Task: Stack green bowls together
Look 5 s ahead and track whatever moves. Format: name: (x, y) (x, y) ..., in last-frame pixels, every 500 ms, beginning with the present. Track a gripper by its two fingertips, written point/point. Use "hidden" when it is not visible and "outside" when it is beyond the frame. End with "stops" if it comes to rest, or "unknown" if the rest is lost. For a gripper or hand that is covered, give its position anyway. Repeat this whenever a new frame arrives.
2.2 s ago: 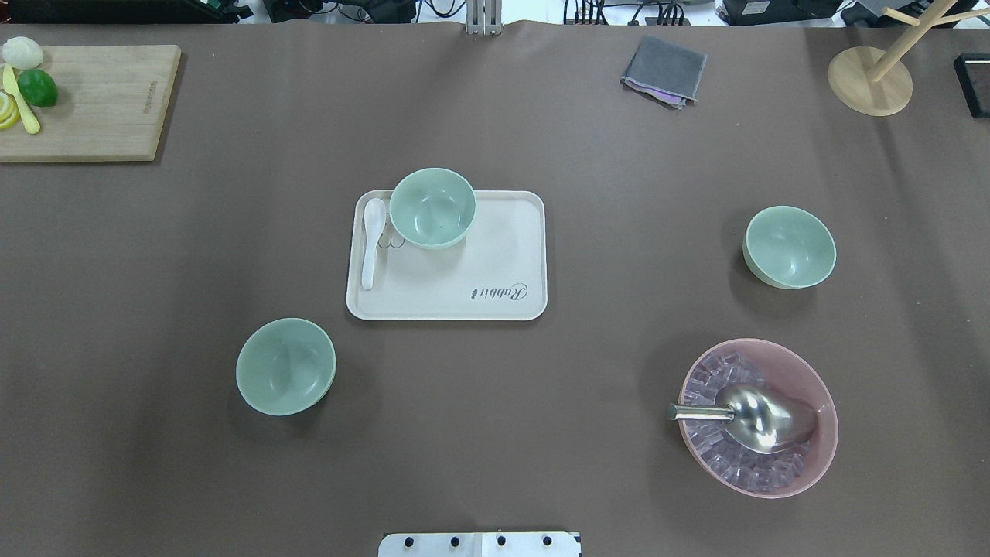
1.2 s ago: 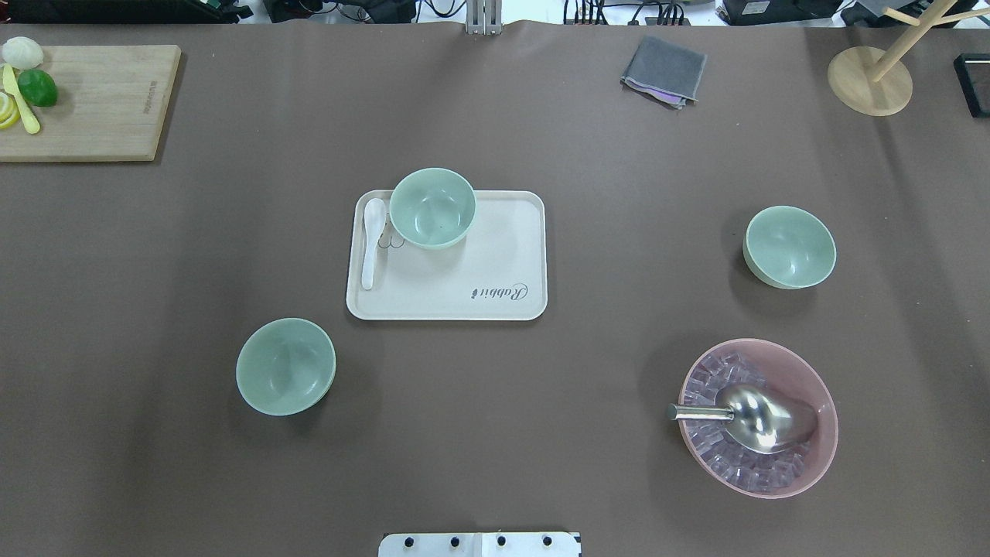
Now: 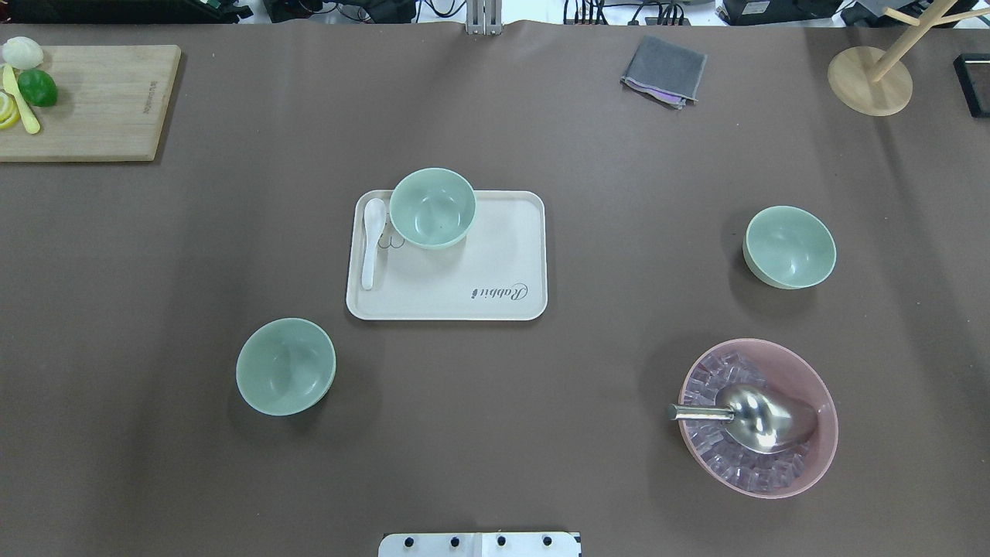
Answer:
robot's left gripper: outside outside outside outside outside outside/(20, 154) (40, 192)/(106, 182) (128, 254)/(194, 243) (196, 307)/(259, 300) (220, 333)/(277, 327) (231, 346)/(278, 342)
robot's right gripper: outside outside outside outside outside (938, 153)/outside (886, 163)/(948, 161) (833, 172)/(895, 174) (822, 180)/(883, 181) stops

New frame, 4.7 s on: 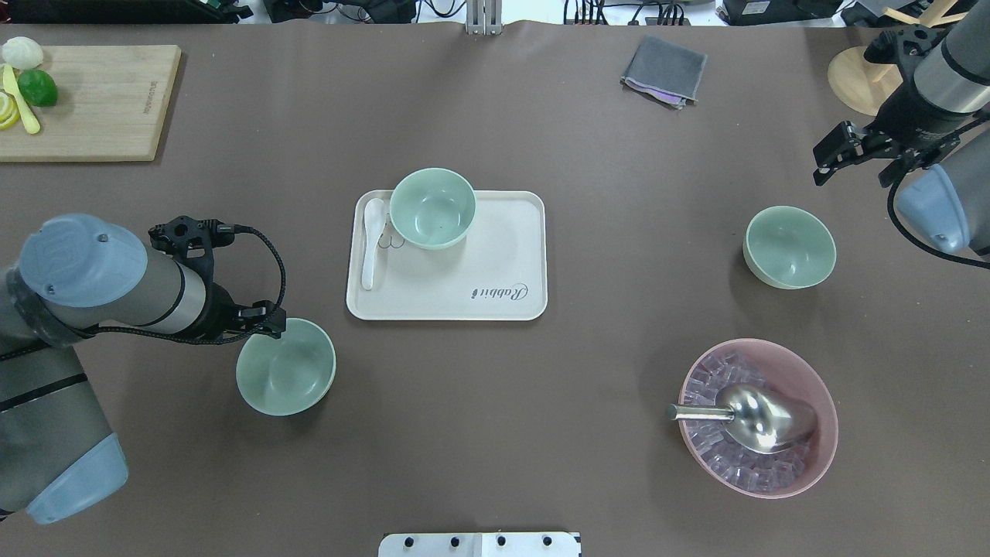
green bowl: (286, 367) (286, 367) (286, 367) (287, 367) (290, 366) (294, 361) (298, 360) (307, 331) (324, 283) (347, 257) (367, 242)
robot's left gripper: (226, 340)/(278, 335) (237, 349)/(274, 346) (234, 353)/(267, 351) (241, 355)/(262, 353) (237, 359)/(258, 357) (248, 361)/(252, 361) (253, 361)/(255, 361) (256, 334)/(258, 334) (277, 286)/(279, 286) (299, 260)/(301, 259) (328, 242)/(331, 242)
robot's right gripper: (817, 182)/(878, 182) (813, 182)/(874, 182) (810, 183)/(870, 184) (809, 183)/(869, 184) (806, 183)/(867, 184) (804, 183)/(865, 184) (804, 183)/(864, 183) (804, 185)/(865, 184) (803, 200)/(859, 196) (811, 232)/(864, 227) (810, 243)/(859, 238)

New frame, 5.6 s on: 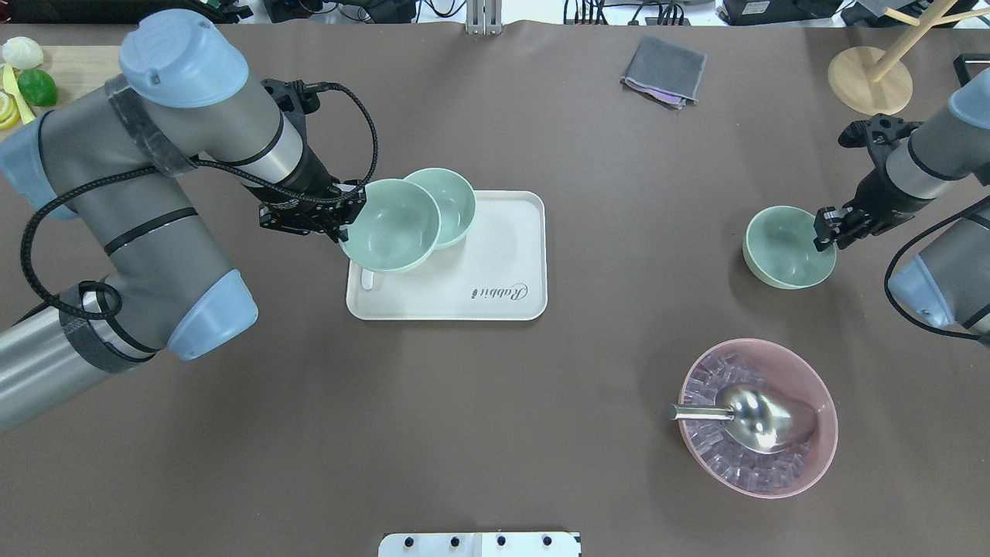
green bowl: (388, 226) (391, 224) (399, 219) (413, 213) (424, 202) (428, 186) stops
green bowl: (789, 248) (790, 249) (784, 249) (777, 230) (773, 224) (766, 210) stops
robot's left gripper: (340, 236)/(342, 235) (342, 234)/(345, 234) (351, 229)/(354, 228) (364, 223)/(367, 222) (376, 209)/(379, 208) (381, 195)/(383, 194) stops
robot's right gripper: (813, 246)/(844, 243) (825, 248)/(827, 248) (816, 245)/(819, 245) (812, 230)/(814, 230) (807, 223)/(810, 223) (802, 210)/(804, 210) stops

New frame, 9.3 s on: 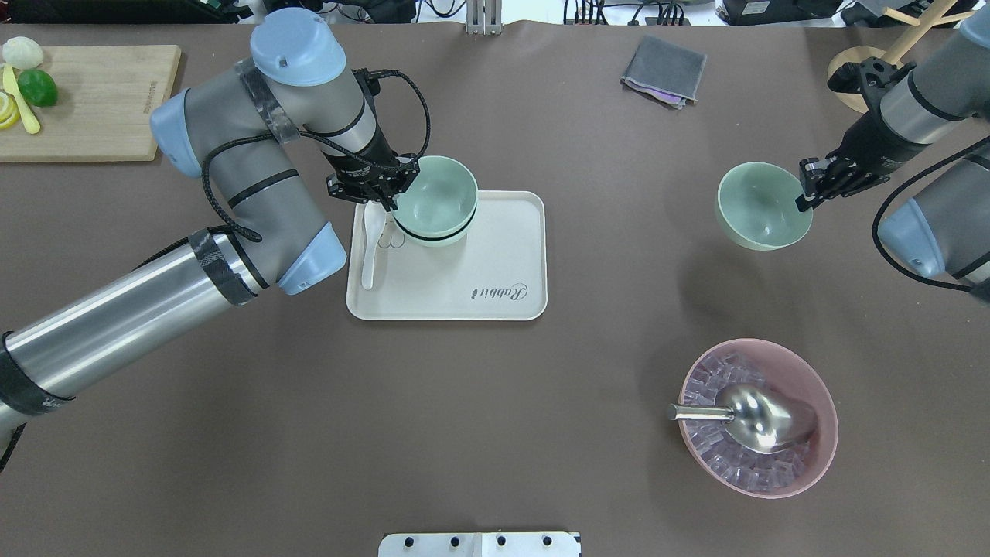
green bowl: (764, 206) (764, 206) (764, 206) (764, 206) (762, 203) (749, 191) (736, 179) (702, 156) (613, 146) (524, 152) (468, 159)
robot's left gripper: (390, 206)/(392, 205) (390, 206)/(392, 205) (390, 205)/(393, 205) (390, 206)/(392, 206) (391, 206)/(393, 205) (374, 204)/(413, 194) (331, 184)/(387, 168) (240, 169)/(300, 155) (141, 172)/(204, 163) (108, 179)/(172, 171) (97, 176)/(161, 170)
robot's right gripper: (800, 207)/(802, 207) (800, 207)/(802, 207) (800, 207)/(803, 207) (801, 207)/(803, 207) (801, 207)/(803, 207) (799, 207)/(802, 207) (783, 191)/(786, 191) (743, 157)/(745, 157) (654, 154)/(657, 155) (570, 166)/(574, 166) (499, 177)/(502, 177)

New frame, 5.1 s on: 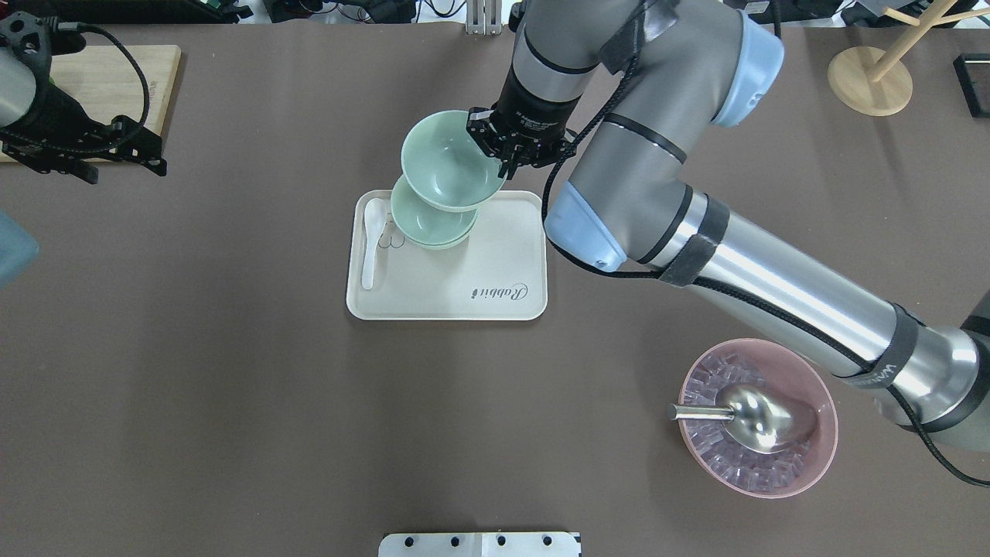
green bowl: (453, 161) (446, 173) (440, 185) (433, 196) stops
robot's right gripper: (489, 183)/(492, 183) (470, 201)/(473, 202) stops

